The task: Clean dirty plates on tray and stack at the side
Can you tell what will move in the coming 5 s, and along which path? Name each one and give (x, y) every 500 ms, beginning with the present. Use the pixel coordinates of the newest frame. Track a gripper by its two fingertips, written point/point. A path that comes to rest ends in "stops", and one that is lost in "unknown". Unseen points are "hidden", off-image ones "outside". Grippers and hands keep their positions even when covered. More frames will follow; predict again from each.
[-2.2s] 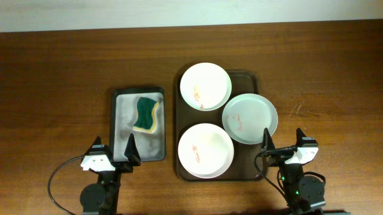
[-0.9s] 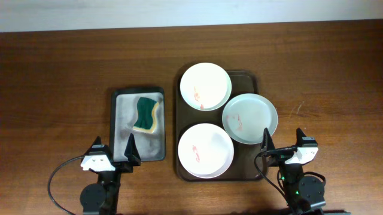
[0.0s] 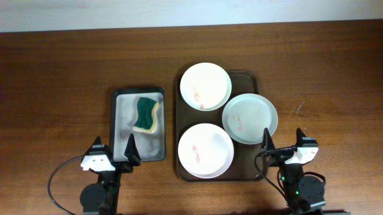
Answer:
green and yellow sponge: (146, 115) (146, 115) (146, 115) (146, 115) (146, 115) (146, 115) (146, 115) (146, 115) (146, 116) (145, 121) (143, 126)
robot's left gripper: (100, 138)/(131, 135) (100, 138)/(131, 135) (100, 138)/(131, 135) (100, 138)/(131, 135) (100, 138)/(131, 135) (100, 138)/(131, 135) (103, 136)/(133, 135) (93, 119)/(128, 116) (133, 116)/(150, 115) (135, 118)/(147, 118) (137, 126)/(144, 125)
robot's right gripper: (267, 129)/(297, 129) (266, 129)/(297, 129) (267, 129)/(297, 129) (267, 129)/(297, 129) (267, 129)/(297, 129) (266, 129)/(297, 129) (264, 130)/(293, 129) (268, 126)/(302, 122) (241, 133)/(266, 126) (241, 141)/(268, 134) (245, 147)/(271, 141)

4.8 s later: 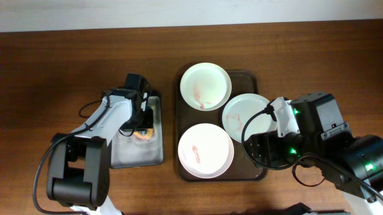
green and yellow sponge: (144, 127) (142, 125) (142, 109) (158, 114) (195, 130) (204, 133) (220, 139) (170, 127) (136, 123) (134, 136) (133, 137)
pale pink plate: (206, 150) (206, 150) (206, 150) (206, 142) (208, 139) (208, 136) (209, 134) (212, 134) (215, 131) (214, 128) (219, 125)
pale blue plate: (250, 119) (250, 119) (250, 119) (252, 114) (253, 112) (255, 110) stops
robot's left gripper: (140, 127)/(142, 127) (137, 118)/(148, 118) (139, 102)/(139, 102) (152, 114)/(152, 114) (211, 136)/(211, 136) (185, 133)/(185, 133) (221, 138)/(221, 138) (182, 128)/(182, 128) (125, 128)/(125, 128) (117, 134)/(136, 128) (113, 135)/(141, 127)
robot's right gripper: (245, 147)/(271, 140) (245, 148)/(272, 143) (231, 147)/(246, 146) (229, 143)/(229, 143) (233, 140)/(233, 140) (231, 140)/(231, 140) (233, 140)/(233, 140) (230, 140)/(231, 140) (254, 126)/(254, 126) (246, 126)/(246, 125) (249, 122)/(249, 122)

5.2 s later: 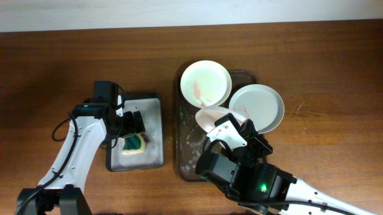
pale pink plate: (221, 124) (223, 124) (222, 123) (221, 122) (224, 121) (227, 120) (247, 119) (278, 117) (309, 115) (322, 115) (322, 116)
robot's right gripper: (250, 121)/(250, 121) (250, 121)/(250, 121) (250, 121)/(250, 121) (247, 120)/(247, 120) (254, 118)/(254, 118) (254, 118)/(254, 118) (255, 117)/(255, 117) (279, 111)/(279, 111) (349, 130)/(349, 131) (306, 100)/(318, 107) (278, 108)/(286, 110)

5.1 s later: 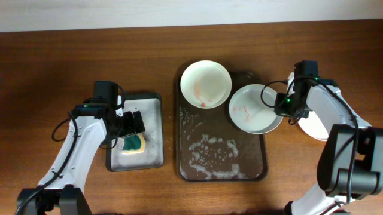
green and yellow sponge: (133, 137) (133, 137) (133, 137) (133, 137) (133, 136) (136, 136) (138, 137) (154, 126) (176, 124) (208, 134) (221, 137)
pale blue plate: (256, 109) (238, 124) (224, 137) stops
small soapy water tray: (135, 131) (135, 131) (135, 131) (135, 131) (135, 133) (135, 134) (136, 135) (137, 139) stops
robot's left gripper: (113, 135)/(141, 127) (113, 135)/(141, 127) (113, 135)/(140, 126) (117, 137)/(138, 130) (128, 140)/(132, 139) (135, 125)/(135, 125) (134, 131)/(144, 130) (142, 119)/(142, 119) (181, 112)/(181, 112) (226, 135)/(226, 135) (200, 130)/(200, 130)
robot's right gripper: (280, 112)/(281, 112) (275, 124)/(275, 124) (247, 135)/(259, 134) (248, 121)/(261, 119) (248, 125)/(259, 122) (248, 134)/(259, 132) (248, 135)/(259, 132) (249, 130)/(257, 129) (249, 136)/(250, 136) (248, 136)/(248, 136) (244, 137)/(244, 137)

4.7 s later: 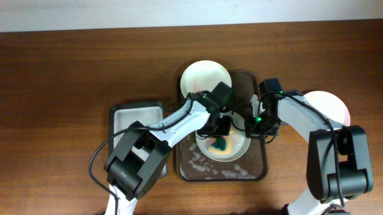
green and yellow sponge: (220, 138) (222, 137) (223, 136) (199, 134) (168, 132) (144, 130) stops
pale blue plate: (223, 136) (223, 137) (223, 138) (223, 136) (223, 132) (224, 127) (228, 117) (233, 107) (235, 105) (238, 104) (237, 111)
robot's left gripper: (222, 136)/(222, 136) (215, 122)/(215, 122) (233, 131)/(233, 131) (196, 125)/(196, 125) (142, 108)/(142, 108) (131, 122)/(148, 118) (126, 121)/(154, 116) stops
robot's right gripper: (248, 136)/(248, 136) (248, 136)/(248, 137) (249, 137)/(250, 137) (241, 136)/(241, 136) (251, 130)/(251, 130) (248, 120)/(248, 120) (252, 108)/(252, 108) (258, 107)/(258, 107) (258, 107)/(258, 107) (258, 107)/(259, 107) (263, 112)/(263, 112)

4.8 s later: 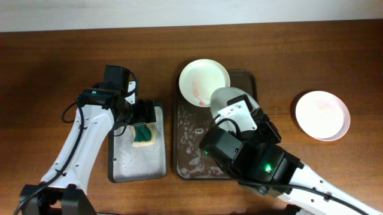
pale blue plate: (236, 110) (240, 112) (240, 112) (260, 104) (285, 100) (323, 113) stops
cream plate: (204, 83) (204, 83) (204, 83) (204, 83) (204, 83) (204, 84) (206, 90) (208, 95) (211, 101) (214, 109) (215, 115)
robot's right gripper: (260, 111)/(260, 111) (263, 112)/(263, 112) (263, 112)/(263, 112) (262, 105)/(262, 105) (328, 107)/(328, 107) (341, 117)/(351, 130) (231, 83)/(240, 82) (233, 90)/(233, 90) (235, 102)/(244, 103) (232, 93)/(233, 93) (238, 131)/(240, 132)

